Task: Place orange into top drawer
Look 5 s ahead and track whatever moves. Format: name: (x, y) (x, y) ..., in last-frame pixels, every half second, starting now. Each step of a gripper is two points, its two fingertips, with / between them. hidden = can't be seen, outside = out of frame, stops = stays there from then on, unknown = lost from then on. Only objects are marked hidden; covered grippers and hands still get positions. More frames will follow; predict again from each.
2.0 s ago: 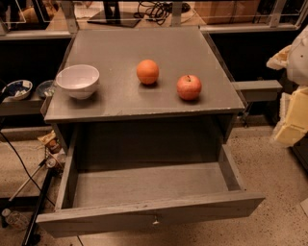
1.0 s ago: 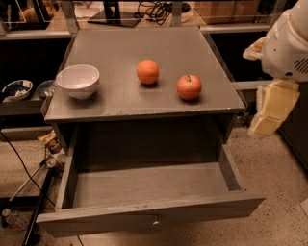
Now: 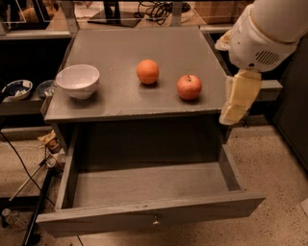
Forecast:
robot gripper: (227, 122)/(217, 47) (210, 109)/(202, 41) (186, 94)/(177, 35) (184, 92)/(175, 33) (180, 89)/(170, 31) (176, 85)/(165, 30) (171, 80)/(161, 30) (169, 78)/(159, 30) (166, 75)/(156, 30) (163, 76)/(153, 31) (158, 77)/(148, 33)

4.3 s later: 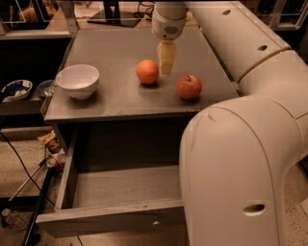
robot gripper: (165, 75)/(155, 30) (159, 77)/(150, 33) (154, 78)/(144, 35) (151, 81)/(142, 40) (153, 86)/(143, 45) (153, 87)/(143, 47) (152, 88)/(143, 49) (152, 90)/(143, 52) (149, 89)/(143, 58) (148, 85)/(144, 64) (148, 86)/(144, 65)

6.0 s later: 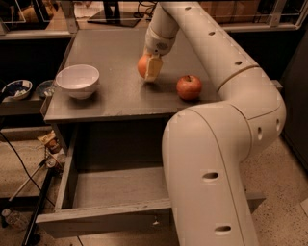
orange: (149, 66) (149, 61) (148, 55) (144, 56) (142, 58) (143, 60) (146, 66) (148, 71) (152, 75) (154, 86) (154, 94)
robot gripper: (149, 80)/(145, 60) (149, 75)/(144, 54) (148, 70)/(143, 48) (144, 72)/(139, 49) (142, 74)/(138, 51) (143, 77)/(138, 53) (146, 83)/(141, 58) (148, 89)/(144, 63) (150, 93)/(146, 67) (151, 105)/(148, 78) (150, 113)/(148, 86)

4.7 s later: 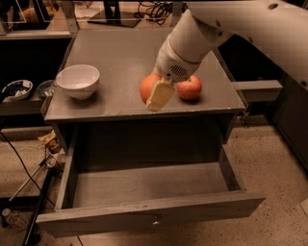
orange: (154, 90) (154, 96) (155, 105) (156, 114) (155, 122) (152, 132) (146, 148) (145, 151) (141, 158) (135, 161) (128, 165)
robot gripper: (152, 110)/(149, 82) (150, 115)/(148, 87) (150, 125)/(149, 96) (151, 135)/(150, 106) (150, 142)/(149, 114) (146, 152)/(146, 124) (140, 167)/(140, 141) (139, 170)/(139, 144) (134, 176)/(136, 151) (128, 178)/(130, 154) (121, 182)/(123, 159)

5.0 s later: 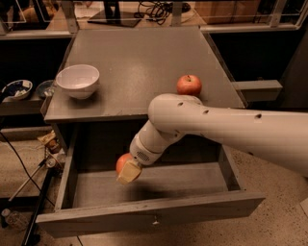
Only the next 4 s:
orange: (128, 165) (130, 167) (133, 171) (135, 172) (136, 172) (138, 173) (139, 176) stops
robot gripper: (121, 182)/(123, 159) (122, 183)/(124, 160) (126, 186)/(128, 164) (128, 188)/(130, 166) (128, 187)/(131, 166) (130, 187)/(132, 167) stops

